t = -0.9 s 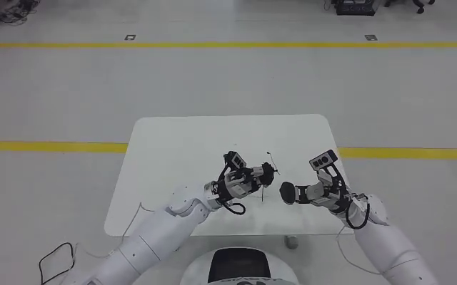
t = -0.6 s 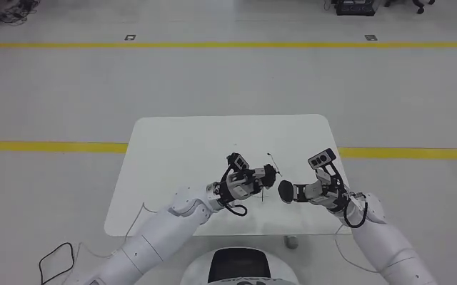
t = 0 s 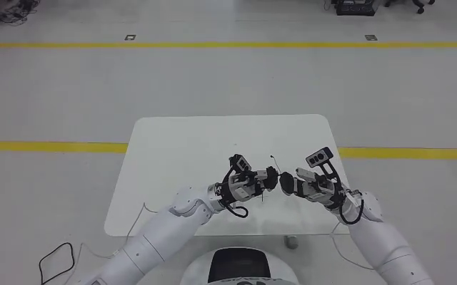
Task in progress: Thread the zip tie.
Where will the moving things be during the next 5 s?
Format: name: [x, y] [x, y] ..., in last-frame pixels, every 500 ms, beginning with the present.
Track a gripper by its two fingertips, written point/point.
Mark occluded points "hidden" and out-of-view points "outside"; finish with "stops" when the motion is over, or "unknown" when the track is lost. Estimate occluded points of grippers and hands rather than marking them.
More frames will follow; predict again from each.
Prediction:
black zip tie: [277, 167] [276, 167] [276, 167] [278, 169] [280, 171] [282, 174] [281, 178] stops
robot's right gripper: [300, 169]/[279, 181] [290, 173]/[279, 180] [289, 175]/[280, 180] [286, 176]/[280, 179] [282, 178]/[282, 178] [281, 178]/[281, 178] [279, 177]/[279, 177] [277, 177]/[277, 177] [276, 177]/[276, 177] [274, 176]/[274, 177] [272, 176]/[272, 176]

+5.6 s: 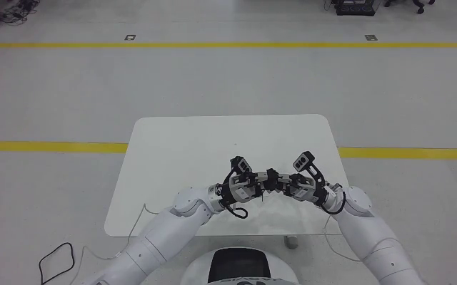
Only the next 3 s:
black zip tie: [278, 180] [278, 181] [278, 181] [277, 181] [269, 181] [258, 185] [258, 186]
robot's left gripper: [278, 175]/[277, 175] [278, 175]/[277, 175] [278, 175]/[277, 175] [278, 175]/[277, 175] [268, 169]/[267, 169] [255, 174]/[255, 174] [256, 174]/[255, 174]
robot's right gripper: [271, 176]/[271, 177] [270, 177]/[270, 178] [269, 178]/[268, 178] [272, 172]/[270, 174] [291, 159]/[271, 183] [297, 156]/[276, 180] [297, 156]/[276, 180]

